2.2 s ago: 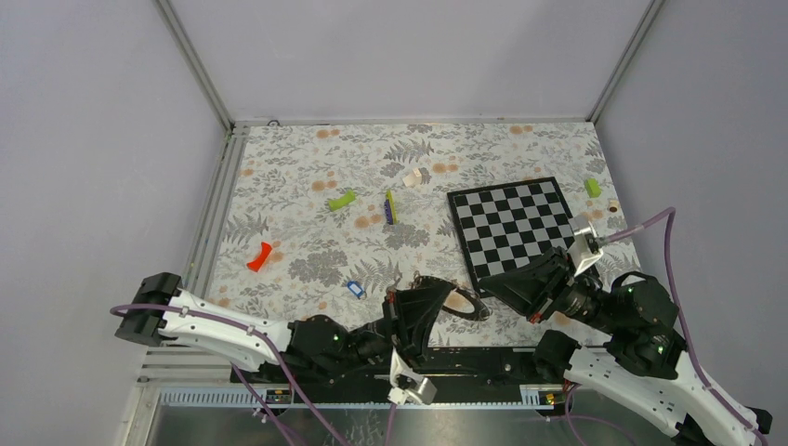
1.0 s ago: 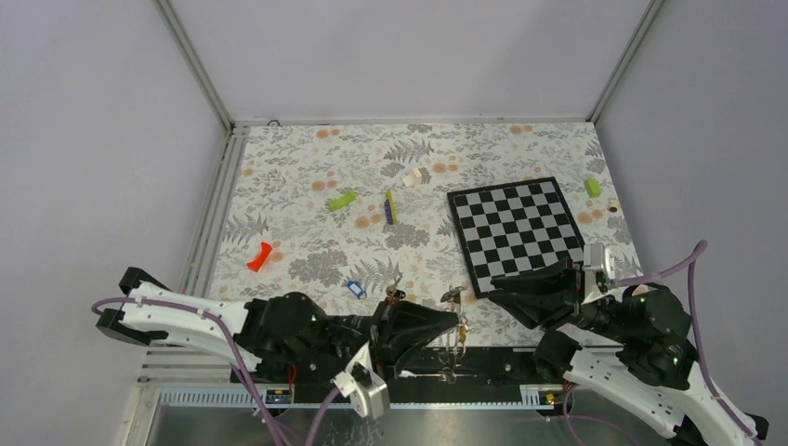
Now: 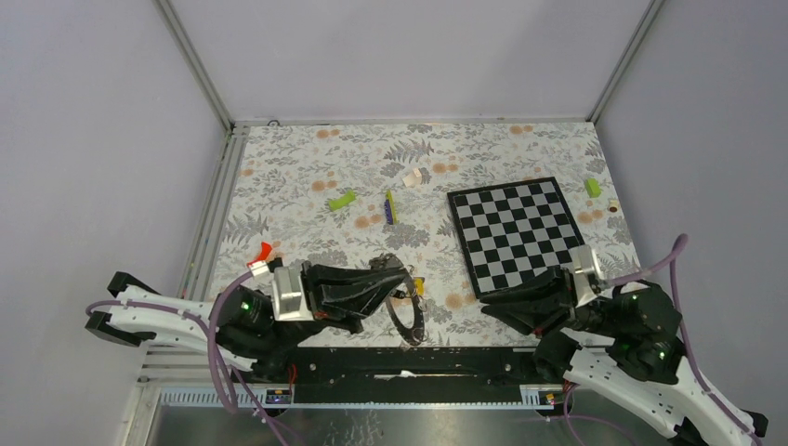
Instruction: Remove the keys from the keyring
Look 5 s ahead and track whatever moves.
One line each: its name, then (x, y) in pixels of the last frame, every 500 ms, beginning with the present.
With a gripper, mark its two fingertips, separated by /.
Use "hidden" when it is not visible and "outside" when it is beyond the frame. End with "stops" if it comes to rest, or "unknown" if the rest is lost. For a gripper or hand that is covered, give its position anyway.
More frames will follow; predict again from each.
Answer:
large metal keyring with keys: (403, 302) (421, 295) (440, 289) (456, 286) (464, 295) (458, 293) (458, 292) (461, 299) stops
robot's left gripper: (409, 276)/(409, 276) (427, 280)/(427, 280) (446, 254)/(446, 254) (457, 266)/(457, 266) (463, 267)/(463, 267) (461, 267)/(461, 267) (461, 269)/(461, 269) (463, 278)/(463, 278) stops
robot's right gripper: (480, 305)/(479, 296) (465, 309)/(463, 304) (479, 307)/(478, 295) (453, 298)/(453, 290) (448, 297)/(447, 289) (477, 304)/(477, 294) (460, 310)/(459, 303) (487, 304)/(486, 288) (478, 286)/(482, 261) (464, 289)/(467, 261) (467, 297)/(469, 267)

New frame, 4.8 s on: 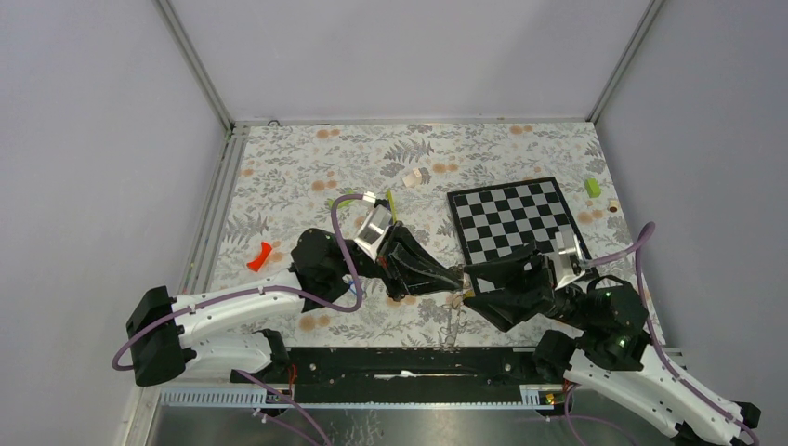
large metal keyring with keys: (457, 303) (464, 302) (458, 302) (458, 302) (452, 303) (457, 301) (461, 299) (463, 297) (462, 293) (458, 287) (454, 282)
robot's left gripper: (462, 285)/(462, 285) (463, 279)/(463, 279) (463, 279)/(463, 279) (463, 279)/(463, 279) (463, 279)/(463, 279) (463, 279)/(463, 279) (465, 274)/(465, 274) (466, 270)/(466, 270) (465, 264)/(465, 264) stops
robot's right gripper: (462, 297)/(463, 266) (470, 290)/(477, 257) (465, 294)/(470, 262) (461, 295)/(463, 272) (459, 291)/(459, 281) (461, 284)/(462, 281) (464, 281)/(465, 278) (474, 276)/(475, 274) (474, 275)/(475, 273) (469, 276)/(470, 273) (463, 277)/(464, 274)

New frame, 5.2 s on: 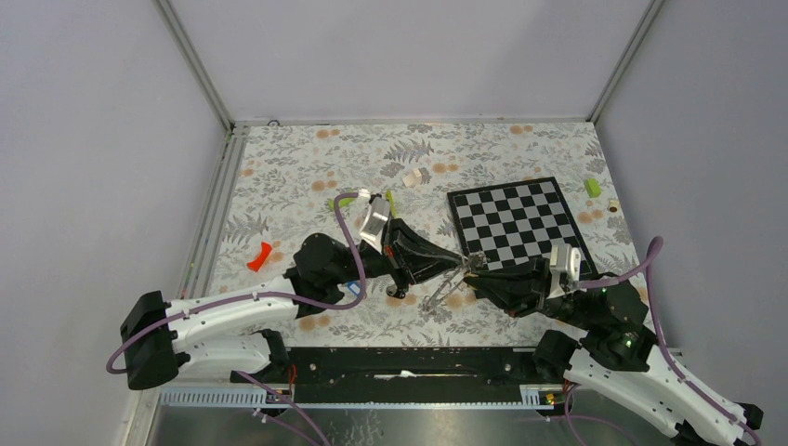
large metal keyring with keys: (453, 281) (452, 285) (453, 286) (454, 286) (456, 288) (458, 290) (460, 292) (462, 293) stops
robot's left gripper: (462, 259)/(462, 259) (459, 259)/(459, 259) (459, 261)/(459, 261) (459, 263)/(459, 263) (458, 265)/(458, 265) (460, 272)/(460, 272) (464, 274)/(464, 274) (465, 275)/(465, 275) (463, 274)/(463, 274) (463, 278)/(463, 279) (455, 272)/(459, 285)
robot's right gripper: (462, 276)/(463, 274) (465, 276)/(466, 274) (466, 276)/(467, 273) (467, 277)/(468, 274) (468, 277)/(469, 274) (472, 275)/(473, 272) (473, 273)/(474, 270) (469, 272)/(470, 269) (466, 275)/(467, 273) (469, 276)/(470, 274) (481, 274)/(481, 272)

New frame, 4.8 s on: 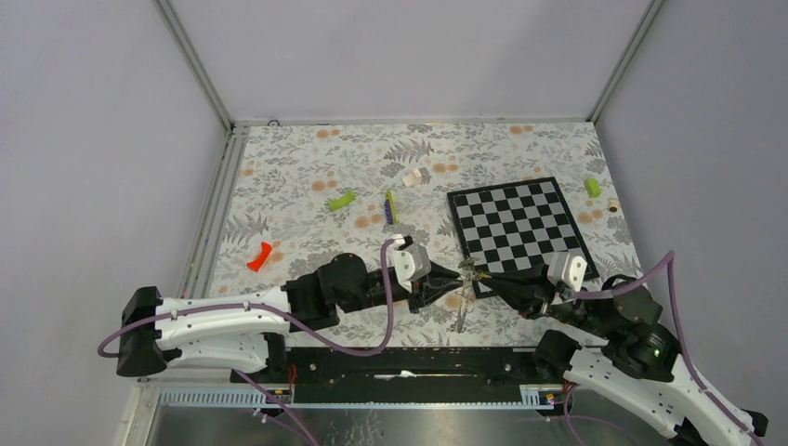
large metal keyring with keys: (465, 293) (464, 298) (464, 315) (462, 326) (460, 331) (458, 335) (456, 339) (464, 343) (457, 341) (477, 342) (480, 342)
robot's left gripper: (461, 276)/(463, 282) (443, 271)/(447, 286) (411, 268)/(416, 282) (418, 275)/(422, 288) (430, 290)/(432, 303) (443, 307)/(443, 320) (459, 318)/(458, 329) (466, 334)/(465, 345) (464, 312)/(463, 326) (470, 320)/(469, 336) (474, 322)/(472, 338)
robot's right gripper: (477, 275)/(478, 273) (477, 279)/(477, 276) (462, 293)/(462, 290) (467, 301)/(466, 298) (466, 315)/(466, 312) (466, 314)/(465, 311) (467, 313)/(466, 311) (467, 315)/(466, 312) stops

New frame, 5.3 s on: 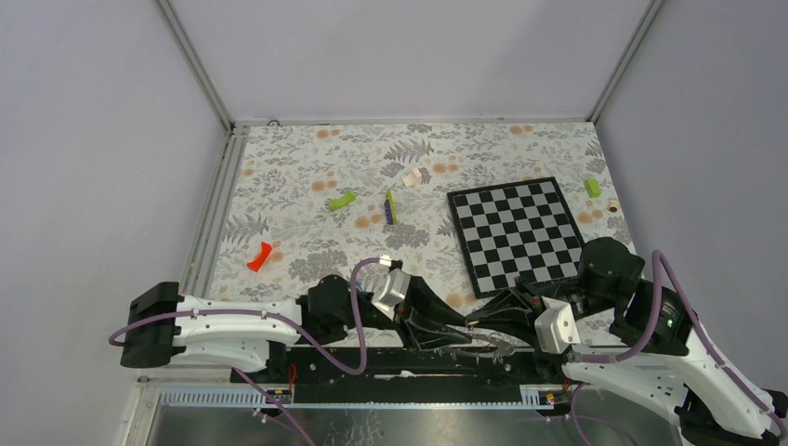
robot's left gripper: (474, 327)/(472, 339) (473, 333)/(473, 334) (472, 333)/(472, 333) (471, 330)/(471, 330) (467, 324)/(467, 324) (460, 322)/(460, 322) (464, 317)/(463, 328) (472, 316)/(471, 332) (481, 315)/(479, 336) (483, 322)/(481, 335) (482, 318)/(478, 342)
robot's right gripper: (466, 321)/(465, 318) (471, 322)/(471, 320) (475, 321)/(475, 318) (480, 319)/(480, 317) (482, 317)/(481, 314) (488, 317)/(487, 315) (483, 316)/(483, 313) stops

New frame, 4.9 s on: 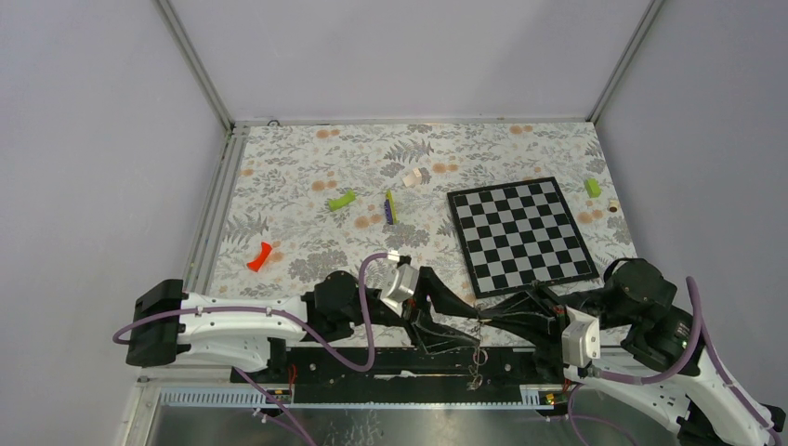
large metal keyring with keys: (477, 349) (476, 339) (473, 343) (478, 348) (476, 340) (478, 343) (481, 343) (473, 336) (461, 326) (447, 301) (433, 285)
robot's left gripper: (483, 318)/(480, 342) (462, 309)/(458, 337) (473, 312)/(471, 339) (480, 317)/(476, 343) (483, 315)/(479, 342) (484, 321)/(481, 341) (483, 326)/(481, 335) (478, 322)/(477, 331) (473, 313)/(473, 321) (443, 283)/(444, 291) (434, 271)/(434, 279)
robot's right gripper: (477, 317)/(477, 314) (478, 314)/(478, 311) (479, 319)/(479, 316) (479, 320)/(479, 317) (477, 321)/(477, 318) (477, 321)/(477, 318) (478, 320)/(478, 318) (480, 318)/(480, 316) (486, 319)/(486, 310) (484, 304)/(486, 286) (467, 293)/(470, 273)

